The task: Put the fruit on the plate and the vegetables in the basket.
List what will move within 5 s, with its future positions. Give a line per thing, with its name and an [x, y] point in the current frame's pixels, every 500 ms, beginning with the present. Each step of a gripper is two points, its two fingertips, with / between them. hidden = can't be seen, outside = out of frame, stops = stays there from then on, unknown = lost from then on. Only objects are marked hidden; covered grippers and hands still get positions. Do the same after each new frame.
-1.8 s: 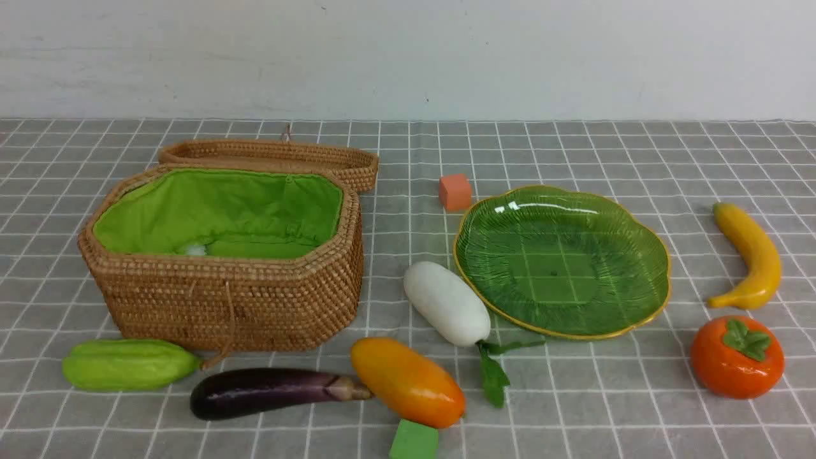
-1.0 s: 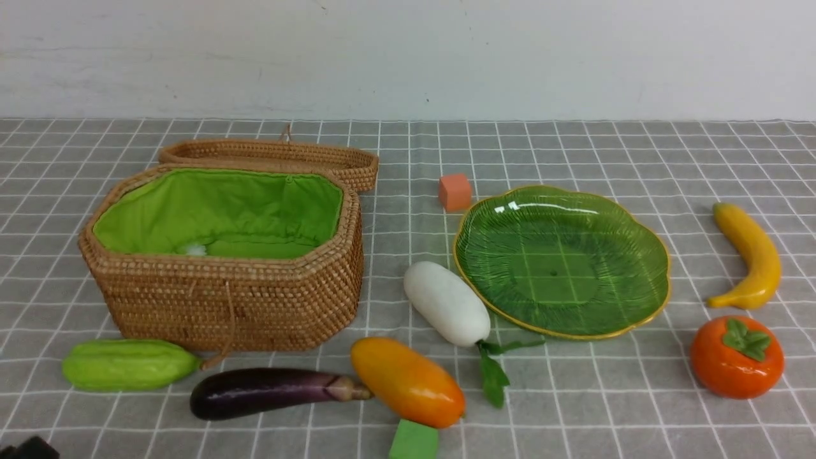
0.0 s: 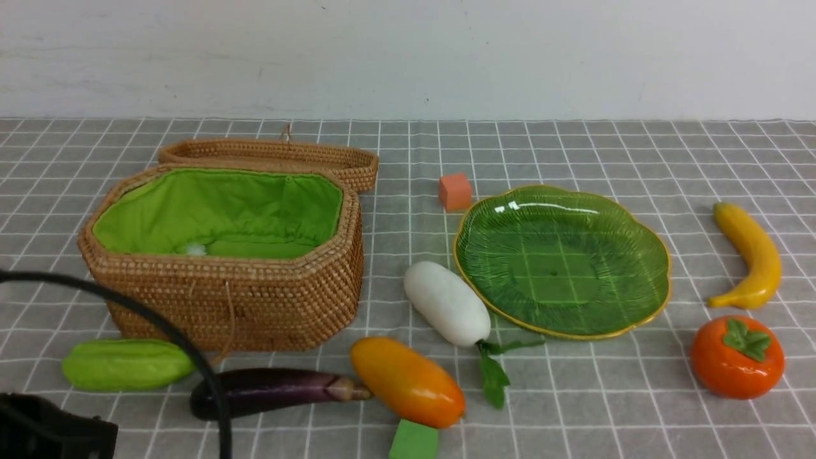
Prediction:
green gourd: [130, 365] [130, 365] [130, 365] [130, 365] [130, 365] [131, 364] [132, 366] [132, 371] [132, 374] [126, 390] [129, 366]
robot's left gripper: [106, 446]/[106, 446] [76, 363]/[76, 363] [96, 375]/[101, 388] [66, 400]/[73, 441] [80, 335]/[96, 399] [116, 342]/[121, 404] [106, 332]/[114, 394] [112, 346]/[112, 408] [112, 353]/[111, 405] [71, 366]/[75, 412] [72, 408]/[83, 458]

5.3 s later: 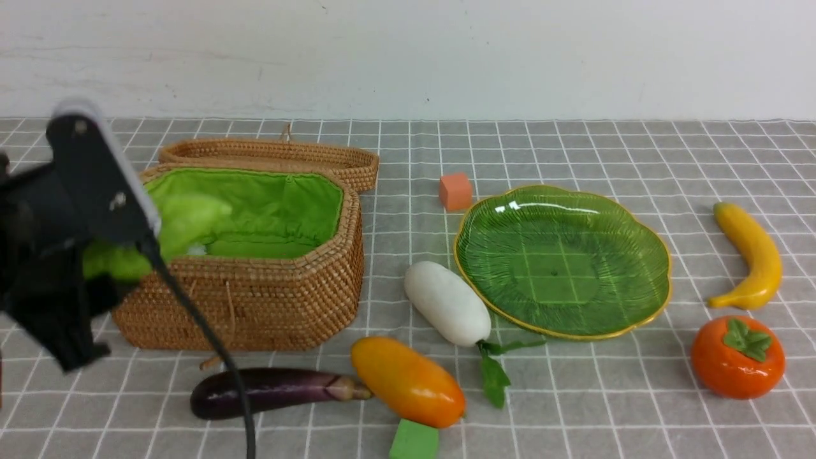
green gourd: [156, 236] [228, 174] [219, 232] [242, 256] stops
purple eggplant: [275, 391] [275, 391] [275, 391] [276, 390] [278, 387] [277, 363] [250, 238] [230, 163] [231, 240] hidden [149, 235]
robot's left gripper: [102, 237]/[128, 289] [196, 158]/[214, 202] [170, 222]/[200, 254] [241, 388]/[261, 442] [249, 367]/[267, 422] [250, 383]/[265, 422] [234, 399]/[248, 442] [162, 127]/[188, 168] [172, 158]/[217, 212] [246, 235]/[246, 235] [94, 411]/[94, 411]
robot's right gripper: outside outside outside outside outside outside outside outside outside outside [581, 332]/[592, 327]

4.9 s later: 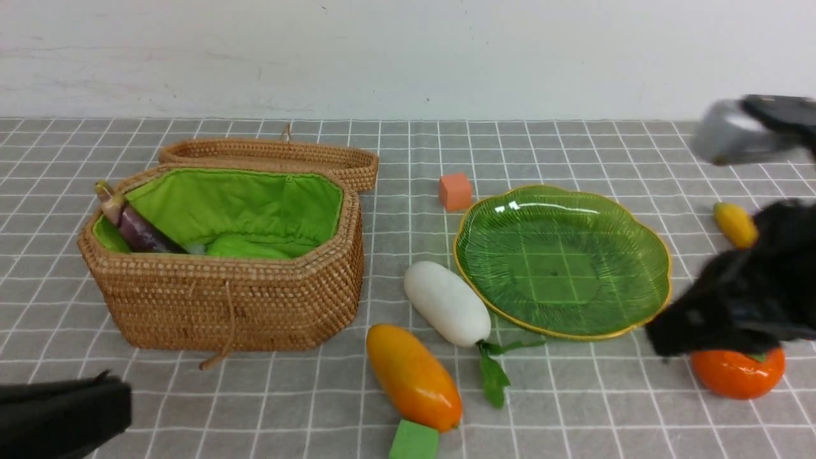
orange mango: [413, 376] [417, 380] [411, 381] [416, 358] [580, 179] [578, 233] [571, 252] [564, 257] [557, 262] [550, 265] [549, 265]
white radish with leaves: [449, 306] [449, 306] [449, 306] [449, 306] [449, 306] [449, 306] [449, 306] [449, 311] [450, 316] [439, 297] [386, 180]
robot's left gripper: [128, 395]/[128, 395] [53, 406]/[53, 406] [49, 390]/[50, 391] [48, 389]/[50, 391] [186, 347]/[190, 350] [224, 339]/[228, 342] [210, 337]/[215, 342] [205, 344]/[211, 349] [205, 344]/[211, 349] [203, 344]/[210, 351] [193, 360]/[200, 365]
robot's right gripper: [655, 337]/[665, 333] [388, 377]/[422, 350] [376, 402]/[423, 365] [377, 372]/[424, 342] [548, 185]/[597, 177] [551, 225]/[598, 221] [487, 241]/[531, 222] [402, 297]/[436, 260] [410, 318]/[443, 281] [414, 339]/[445, 306] [367, 220]/[407, 195]

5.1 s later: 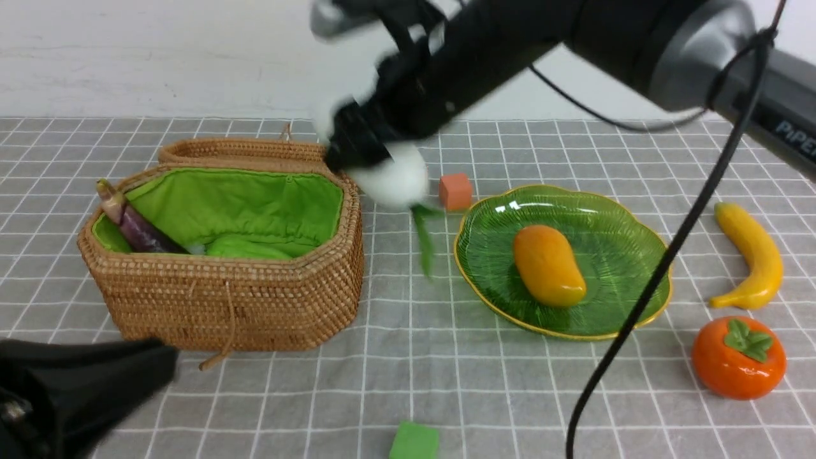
white radish with leaves: [375, 157] [230, 148] [213, 239] [217, 245] stops
red-orange persimmon: [737, 357] [737, 357] [737, 357] [737, 357] [731, 353] [717, 341] [706, 336] [662, 294] [611, 242] [618, 248] [620, 249]
robot's left gripper: [172, 356]/[179, 361] [21, 268]/[32, 269] [148, 269]/[157, 273] [181, 269]/[190, 275] [209, 300]/[217, 306] [240, 331]/[248, 337] [242, 334]/[246, 337] [244, 328]/[248, 331] [247, 315]/[250, 318] stops
robot's right gripper: [338, 171]/[380, 146] [184, 133]/[229, 92] [394, 140]/[413, 132] [667, 222]/[671, 221] [737, 344]/[798, 372] [713, 331]/[764, 363] [689, 329]/[729, 354] [699, 259]/[742, 280] [595, 235]/[635, 247] [726, 224]/[786, 239] [729, 269]/[782, 282]

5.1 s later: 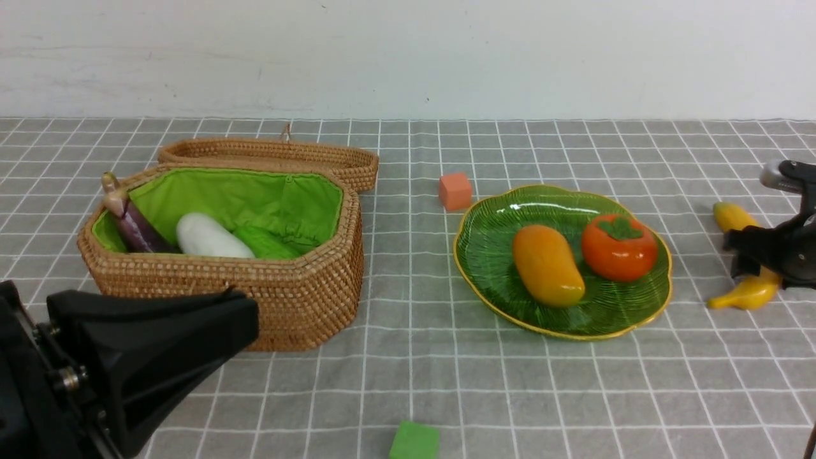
orange mango: [548, 265] [548, 265] [548, 265] [526, 269] [508, 272] stops
yellow banana: [755, 256] [699, 186] [611, 221] [571, 254] [555, 268] stops
robot's left gripper: [246, 313]/[250, 316] [246, 313]/[250, 317] [244, 317]/[248, 321] [244, 317]/[249, 321] [186, 405]/[191, 410] [184, 445]/[190, 451] [182, 450]/[189, 457] [180, 455]/outside [179, 457]/outside [120, 366]/[120, 366] [20, 431]/[20, 431]
robot's right gripper: [730, 270]/[780, 281] [740, 186]/[773, 186] [584, 241]/[614, 247] [574, 236]/[631, 249] [804, 252]/[810, 252] outside outside outside stops

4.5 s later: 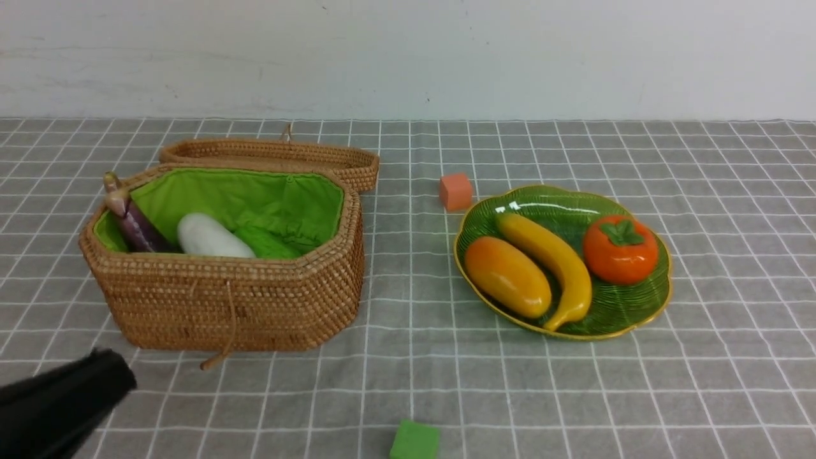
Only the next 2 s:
robot's left gripper: [132, 378]/[132, 378] [9, 412]/[9, 412] outside outside outside

